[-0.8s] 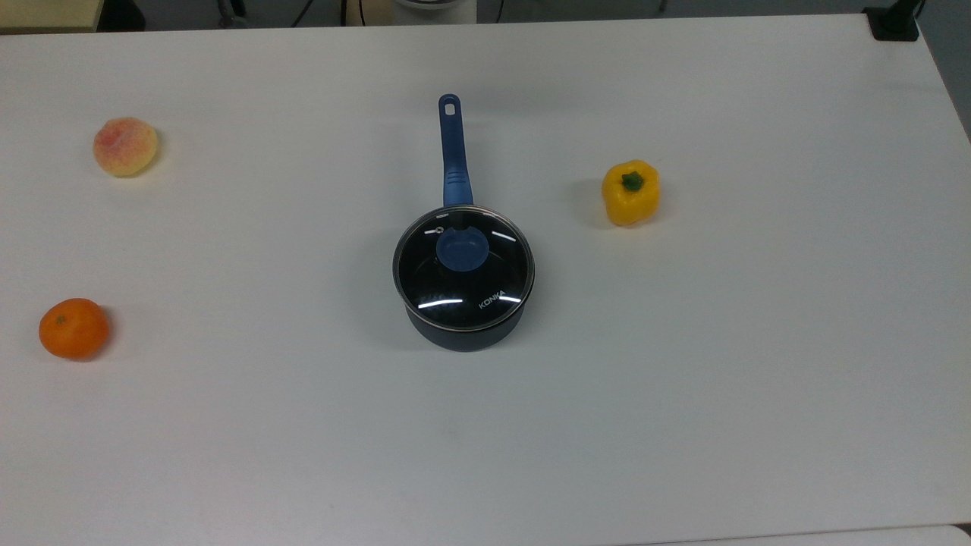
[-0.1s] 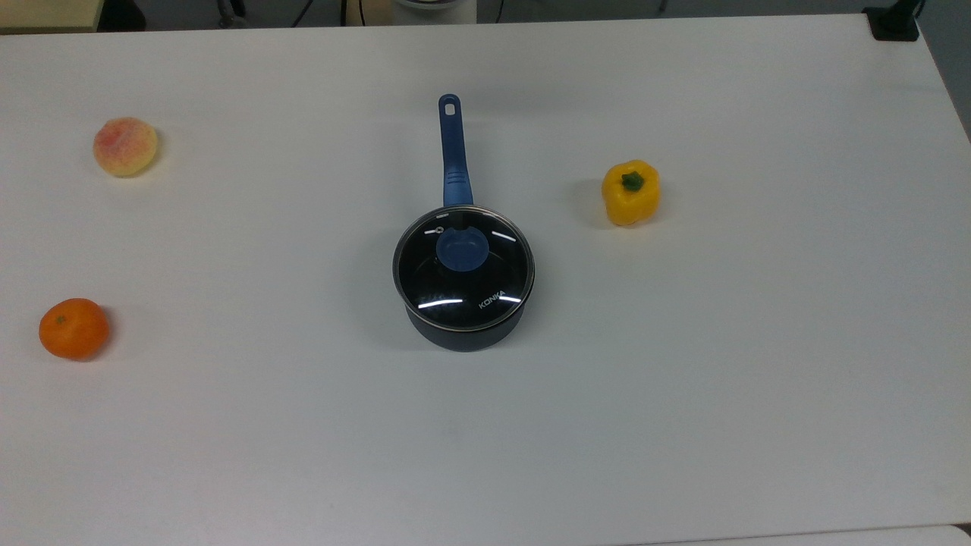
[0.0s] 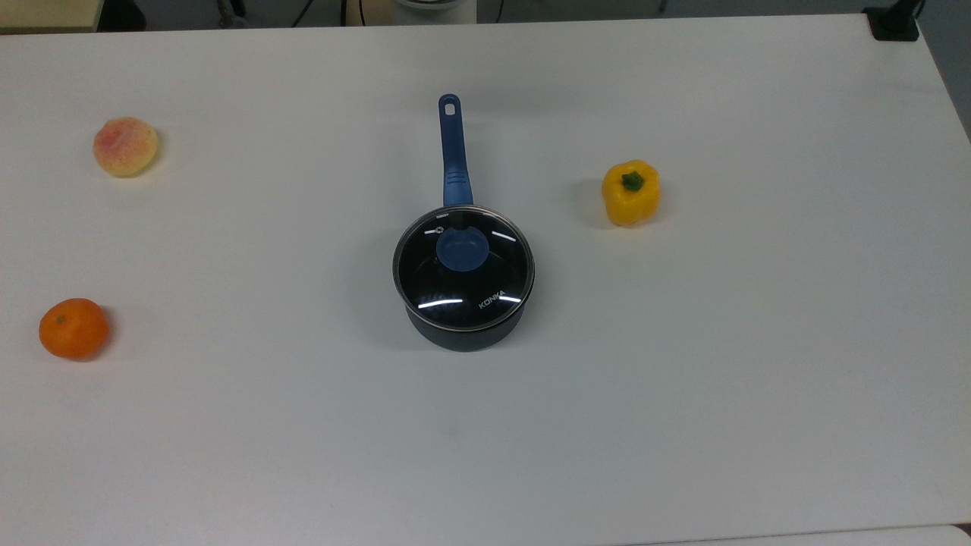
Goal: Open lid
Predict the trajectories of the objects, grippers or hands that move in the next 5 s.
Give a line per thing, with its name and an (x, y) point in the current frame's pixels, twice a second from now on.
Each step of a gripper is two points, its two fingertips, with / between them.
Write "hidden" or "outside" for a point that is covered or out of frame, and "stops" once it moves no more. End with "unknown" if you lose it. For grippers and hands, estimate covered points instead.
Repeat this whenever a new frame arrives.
glass lid with blue knob: (463, 267) (463, 267) (463, 267) (463, 267) (463, 267) (463, 267) (464, 268) (467, 270) (462, 262) (429, 213) (359, 119)
black two-finger gripper: outside outside outside (374, 118)/(465, 117) (394, 194)/(481, 200) (409, 240)/(492, 247) (423, 258)/(499, 264) (437, 264)/(495, 268) (431, 255)/(490, 259) (396, 203)/(459, 208) (323, 109)/(389, 112)

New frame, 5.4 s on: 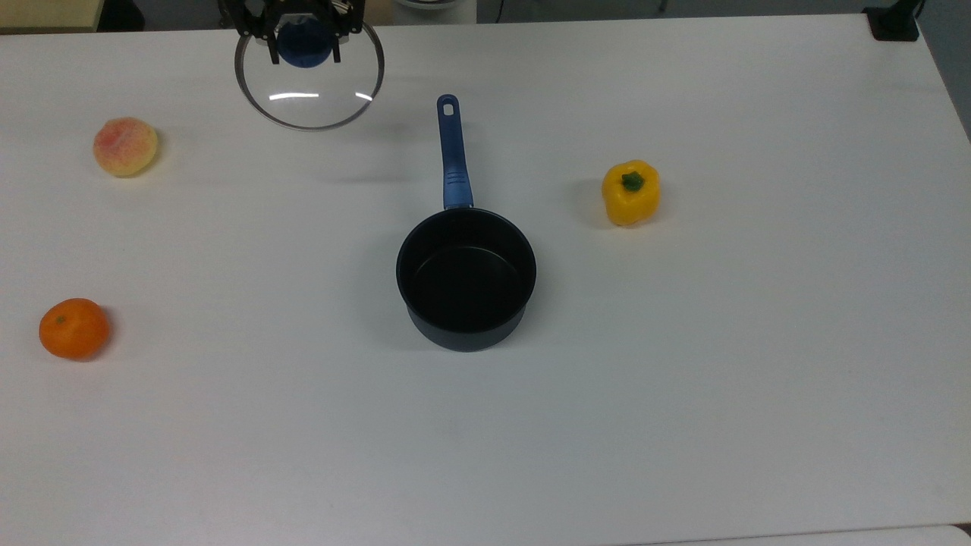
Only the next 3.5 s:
glass lid with blue knob: (309, 68) (312, 71) (339, 117) (361, 139) (368, 137) stops
black two-finger gripper: (275, 64)/(337, 62) (281, 71)/(336, 69) (310, 115)/(360, 115) (334, 133)/(383, 135) (337, 128)/(391, 129) (313, 96)/(382, 100) outside outside

